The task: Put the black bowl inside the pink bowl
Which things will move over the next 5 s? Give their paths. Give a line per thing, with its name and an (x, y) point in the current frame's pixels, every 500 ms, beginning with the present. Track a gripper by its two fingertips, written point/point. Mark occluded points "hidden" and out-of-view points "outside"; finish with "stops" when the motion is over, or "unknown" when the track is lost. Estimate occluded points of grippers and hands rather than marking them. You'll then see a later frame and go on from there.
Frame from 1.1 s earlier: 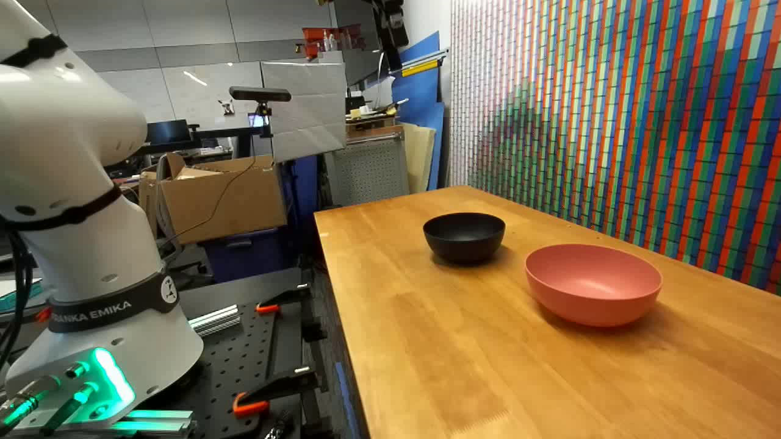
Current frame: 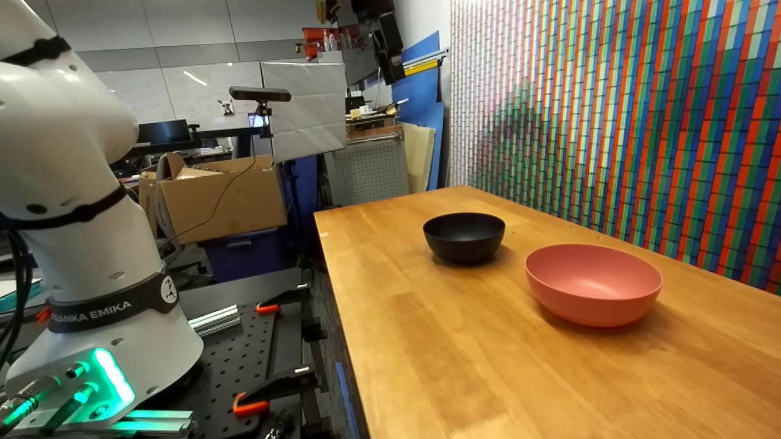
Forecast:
black bowl: (464, 237) (464, 237) (464, 237) (464, 237) (464, 237) (464, 237) (459, 239) (466, 235) (509, 213) (547, 208) (561, 229)
gripper: (402, 78)/(393, 84) (398, 120)/(386, 119) (413, 160)/(397, 159) (437, 188)/(421, 186) (452, 209)/(437, 205) (444, 224)/(437, 221) (439, 226)/(439, 226) (446, 227)/(446, 227) (495, 197)/(494, 197) (538, 193)/(537, 193) (557, 217)/(557, 217)

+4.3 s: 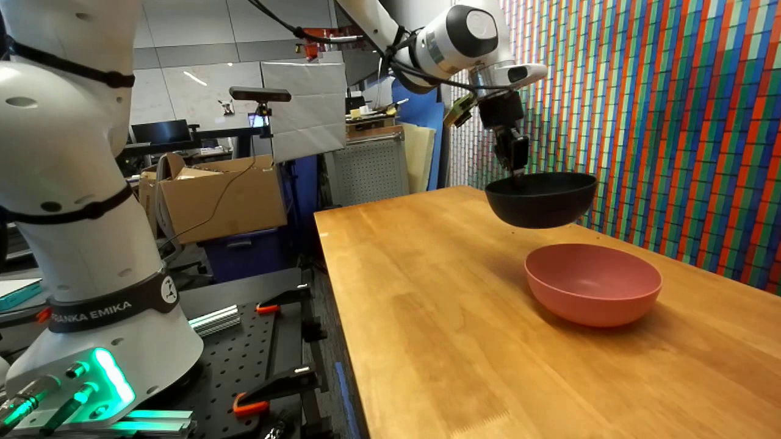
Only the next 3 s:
black bowl: (541, 199) (554, 219) (568, 240) (581, 259) stops
gripper: (521, 188)/(520, 188) (550, 209)/(549, 209) (560, 220)/(559, 219) (562, 223)/(557, 222) (569, 200)/(554, 198) (548, 158)/(529, 158) (568, 122)/(540, 126)

